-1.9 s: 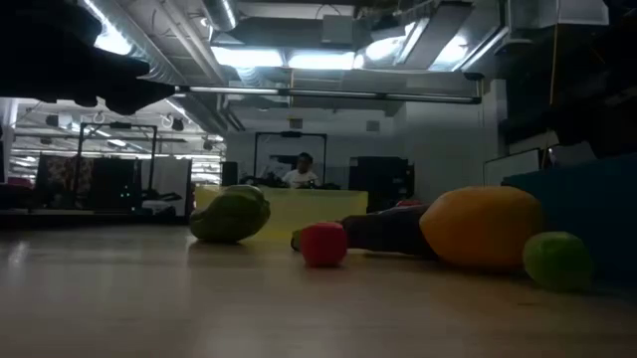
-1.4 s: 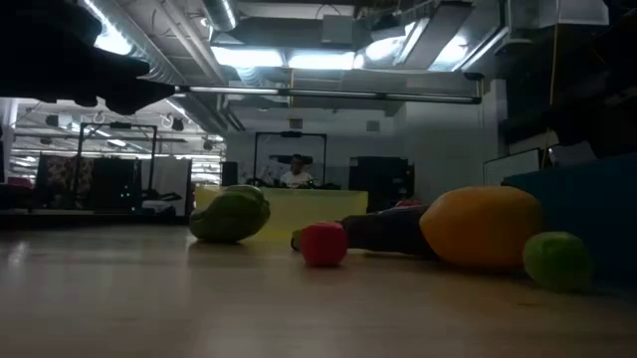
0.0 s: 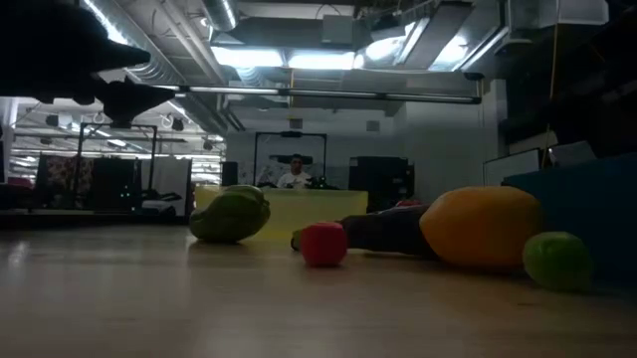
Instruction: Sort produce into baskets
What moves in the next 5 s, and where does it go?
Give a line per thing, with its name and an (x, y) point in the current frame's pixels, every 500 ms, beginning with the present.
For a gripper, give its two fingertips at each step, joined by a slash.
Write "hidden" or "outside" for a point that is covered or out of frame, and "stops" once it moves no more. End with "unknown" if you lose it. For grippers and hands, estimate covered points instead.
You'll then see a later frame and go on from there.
green chayote squash: (231, 214) (231, 214) (231, 214) (231, 214) (231, 214) (231, 214) (231, 214) (228, 213) (252, 187) (295, 145) (298, 153)
robot's left gripper: (173, 93)/(148, 59) (172, 42)/outside (228, 29)/outside (261, 107)/(256, 91) (262, 166)/(246, 168) (261, 168)/(244, 170) (250, 184)/(228, 192) (249, 228)/(220, 246) (271, 202)/(254, 211) (330, 133)/(330, 133) (304, 166)/(312, 169)
robot's right gripper: (632, 59)/(544, 108) (631, 54)/(543, 104) (629, 31)/(540, 87) (628, 15)/(540, 79) outside/(536, 42) outside/(516, 53) (542, 12)/(509, 66) (540, 14)/(508, 67) (523, 30)/(506, 78) (514, 45)/(505, 88) (514, 45)/(505, 88)

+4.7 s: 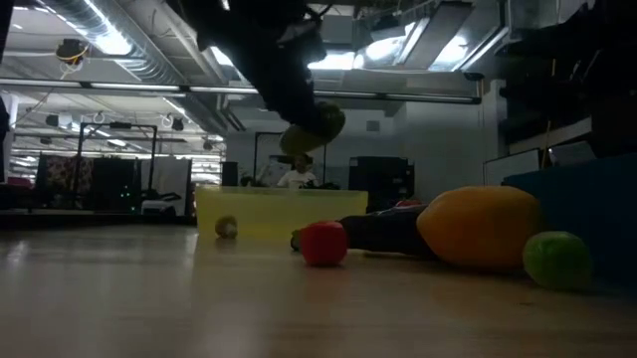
green chayote squash: (313, 128) (293, 171) (288, 190) (289, 196) (290, 207) (291, 212) stops
robot's left gripper: (326, 137)/(330, 138) (298, 188)/(306, 191) (296, 195)/(303, 200) (297, 194)/(304, 201) (299, 194)/(305, 201) (316, 179)/(325, 183) (329, 158)/(346, 155) (334, 156)/(350, 152) stops
robot's right gripper: (514, 45)/(505, 88) (514, 49)/(505, 91) (513, 56)/(505, 96) (513, 56)/(505, 95) (512, 51)/(505, 91) (489, 36)/(497, 63) (456, 94)/(470, 103) (449, 179)/(460, 179) (441, 206)/(450, 199) (441, 226)/(448, 216) (436, 210)/(442, 203)

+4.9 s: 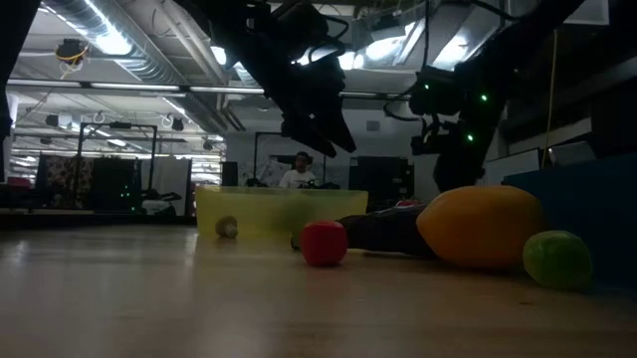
dark avocado: hidden (373, 137) (352, 144) (334, 158) (330, 177) (334, 198) (341, 215) (341, 215) hidden hidden hidden
purple eggplant: (382, 233) (382, 233) (382, 233) (382, 233) (382, 233) (382, 233) (382, 233) (382, 233) (382, 233) (380, 232) (357, 182)
robot's left gripper: (337, 155)/(353, 151) (316, 132)/(327, 127) (292, 111)/(299, 102) (266, 125)/(269, 114) (268, 116)/(269, 98) (277, 107)/(277, 83) (319, 134)/(315, 115) (364, 195)/(369, 191) (361, 244)/(363, 253) (358, 244)/(359, 249) (334, 199)/(335, 199)
robot's right gripper: (439, 218)/(444, 211) (394, 158)/(403, 159) (335, 120)/(346, 131) (320, 156)/(330, 163) (320, 155)/(326, 161) (320, 157)/(330, 163) (338, 114)/(347, 121) (380, 29)/(385, 49) (416, 1)/(408, 35) (466, 28)/(447, 69) (472, 59)/(447, 98)

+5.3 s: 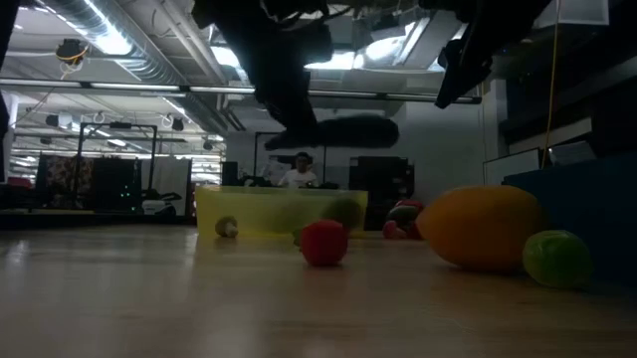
purple eggplant: (336, 132) (294, 153) (282, 175) (277, 197) (273, 219) stops
orange mango: (483, 228) (483, 228) (483, 228) (483, 228) (483, 228) (483, 228) (483, 228) (479, 225) (474, 221) (491, 197) (543, 143)
robot's left gripper: (318, 146)/(319, 144) (283, 157)/(284, 157) (269, 166)/(271, 166) stops
robot's right gripper: (465, 59)/(441, 99) (461, 56)/(438, 97) (460, 55)/(437, 96) (447, 35)/(428, 86) (417, 8)/(419, 79) (418, 110)/(421, 156) (425, 161)/(426, 193) (443, 218)/(441, 233) (476, 244)/(467, 251) (440, 185)/(436, 202) (506, 77)/(485, 108)

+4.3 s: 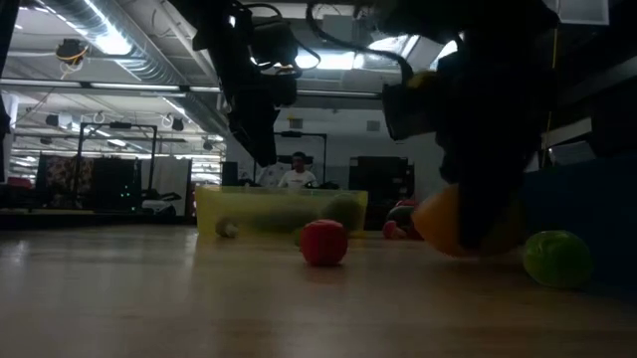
orange mango: (471, 219) (522, 164) (574, 110) (625, 56) hidden hidden hidden hidden hidden hidden hidden
small red fruit: (323, 244) (323, 244) (323, 244) (323, 244) (323, 244) (323, 244) (324, 244) (325, 243) (326, 243) (397, 170) (513, 19)
robot's left gripper: (267, 167)/(273, 165) (266, 167)/(272, 165) (266, 167)/(273, 165) (270, 166)/(275, 163) (290, 156)/(293, 152) (300, 137)/(292, 124) (330, 150)/(309, 133) (333, 241)/(308, 253) (332, 247)/(319, 254) (400, 175)/(399, 173) (519, 19)/(531, 1)
robot's right gripper: (467, 237)/(462, 243) (453, 103)/(444, 134) outside/(580, 98) outside/(615, 87) outside/(622, 95) outside/(590, 97) outside/(550, 94) outside/(540, 92) outside/(545, 93) outside/(555, 60) (623, 26)/(543, 46)

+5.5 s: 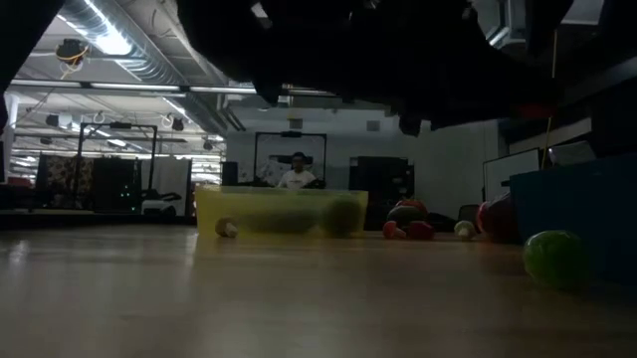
green brussels sprout: (558, 261) (558, 261) (558, 261) (558, 261) (558, 261) (558, 261) (558, 261) (558, 261) (546, 259) (477, 199) (375, 128)
robot's left gripper: (542, 100)/(557, 90) (545, 119)/(561, 109) (574, 147)/(611, 135) (531, 117)/(556, 102) (534, 141)/(557, 131) (574, 197)/(595, 182) (576, 227)/(597, 209) (576, 252)/(588, 239) (580, 250)/(581, 249) (493, 184)/(493, 184) (388, 124)/(388, 123)
robot's right gripper: (623, 26)/(543, 46) (621, 26)/(542, 46) (620, 23)/(540, 46) (620, 23)/(540, 45) (615, 18)/(536, 44) outside/(527, 38) outside/(529, 38) outside/(530, 38) outside/(531, 39) (611, 9)/(532, 42) (544, 17)/(499, 35)

